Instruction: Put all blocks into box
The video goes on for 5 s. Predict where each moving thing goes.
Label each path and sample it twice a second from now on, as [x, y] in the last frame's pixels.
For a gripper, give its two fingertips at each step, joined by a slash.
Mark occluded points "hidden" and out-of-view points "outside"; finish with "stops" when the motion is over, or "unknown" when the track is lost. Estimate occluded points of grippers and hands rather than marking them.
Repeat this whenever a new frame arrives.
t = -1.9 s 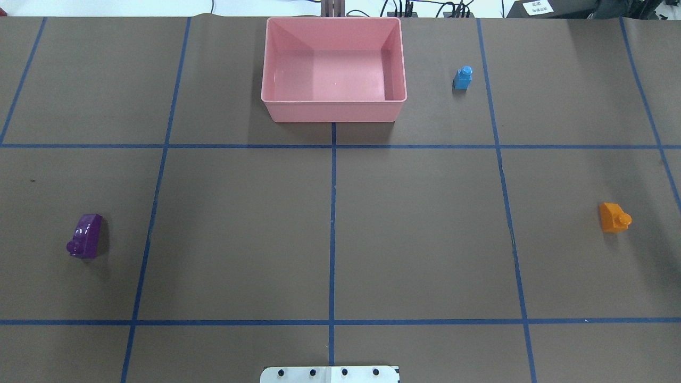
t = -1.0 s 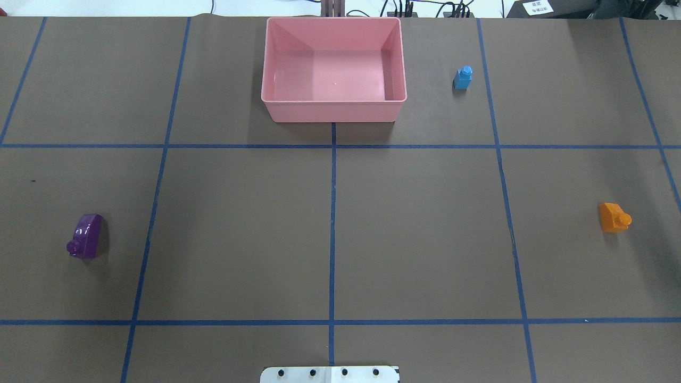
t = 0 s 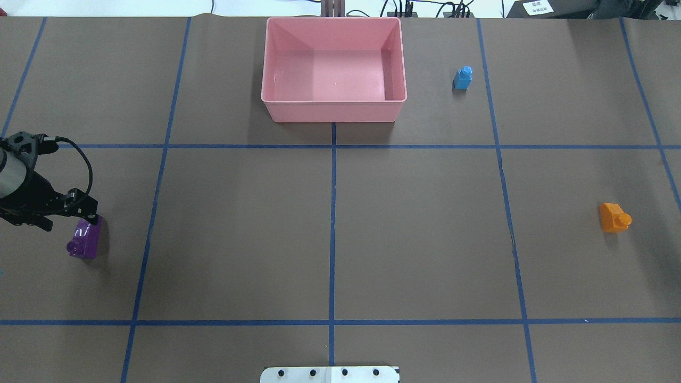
purple block: [85, 236] [85, 236] [105, 223] [161, 187] [206, 157] [262, 95] [305, 68] [315, 76] [321, 82] [316, 87] [316, 87]
orange block: [614, 218] [614, 218] [614, 218] [614, 218] [614, 218] [614, 218] [611, 213] [600, 189] [576, 163] [423, 68] [348, 57]
robot's left gripper: [52, 228]/[95, 223] [61, 246]/[102, 243] [83, 247]/[100, 245] [152, 213]/[168, 210] [210, 146]/[227, 140] [260, 101]/[275, 94] [306, 72]/[320, 64] [315, 67]/[329, 61] [299, 60]/[335, 42] [239, 94]/[277, 77] [157, 145]/[197, 133]
robot's right gripper: outside outside outside [648, 184]/outside [608, 210]/[646, 209] [594, 225]/[631, 223] [592, 222]/[615, 221] [598, 206]/[612, 205] [538, 135]/[552, 137] [400, 61]/[414, 67] [338, 51]/[352, 59]

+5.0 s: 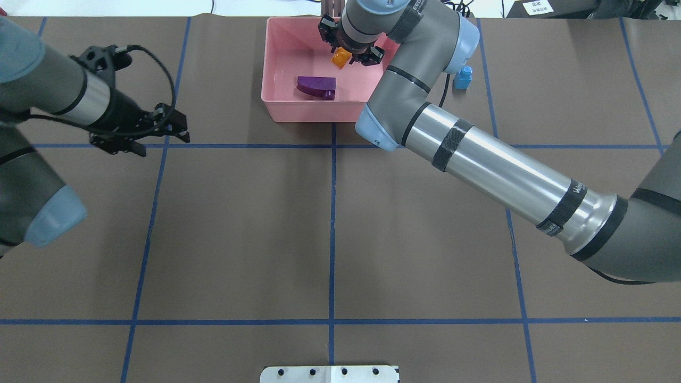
orange block: [342, 56] [360, 71] stops
robot's left gripper: [149, 151]/[189, 139] [86, 236]/[131, 223] [32, 303]/[83, 279] outside/[27, 322] outside/[38, 367] outside outside outside outside outside [125, 338]/[134, 319]
robot's right gripper: [337, 51]/[351, 59] [320, 40]/[353, 63] [327, 23]/[360, 48] outside/[383, 17] outside outside outside outside outside [511, 3]/[547, 32] [589, 76]/[626, 97]

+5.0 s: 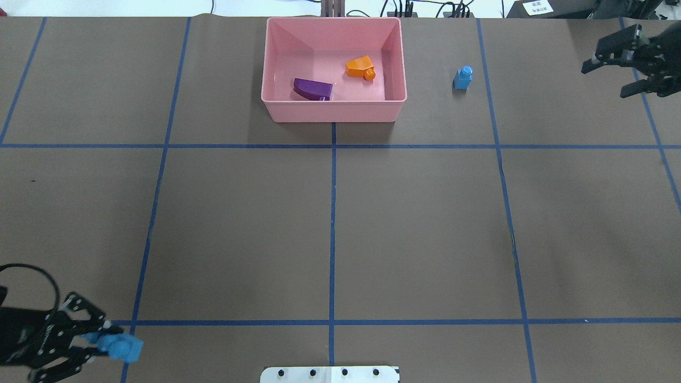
long blue block: [114, 345] [215, 225] [281, 119] [328, 48] [334, 66] [343, 66] stops
robot's left gripper: [138, 326]/[147, 308] [217, 229]/[226, 212] [272, 123]/[281, 108] [319, 43]/[328, 29] [320, 41]/[331, 27] [316, 38]/[345, 6] [257, 63]/[300, 43] [155, 96]/[203, 91] [38, 101]/[88, 108] outside outside
robot's right gripper: [592, 80]/[629, 101] [622, 114]/[660, 131] outside outside outside outside outside outside outside outside outside

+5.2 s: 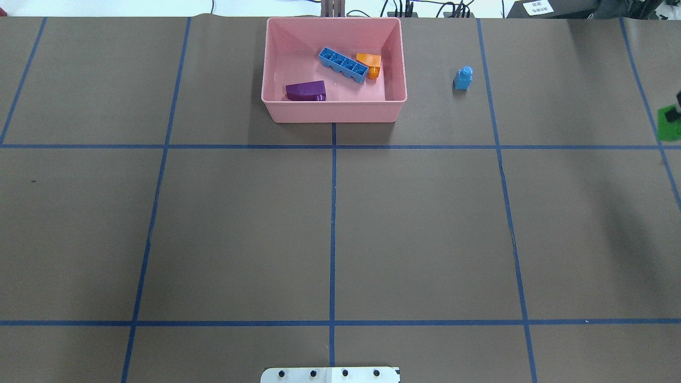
green block: [671, 122] [518, 61] [423, 73] [333, 93] [325, 101] stops
small blue block: [463, 78] [463, 78] hidden hidden [463, 78] [463, 78] [463, 78] [465, 78] [459, 54] [452, 28] [363, 35]
robot's right gripper: [669, 122]/outside [501, 53]/[517, 55] [390, 45]/[405, 49] [353, 42]/[381, 51] [410, 25]/[447, 35] [440, 61]/[475, 67] [452, 81]/[486, 81] [457, 86]/[478, 86] [452, 63]/[465, 63] [410, 12]/[425, 13] [344, 38]/[361, 42]

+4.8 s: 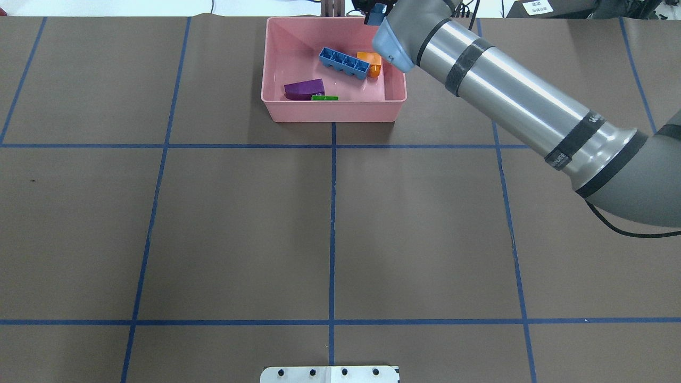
small blue block: [376, 14] [348, 61] [338, 79] stops
robot's right gripper: [367, 23]/[381, 26] [332, 49]/[363, 57] [399, 86]/[442, 99] [557, 111]/[603, 122] outside outside outside outside outside outside outside

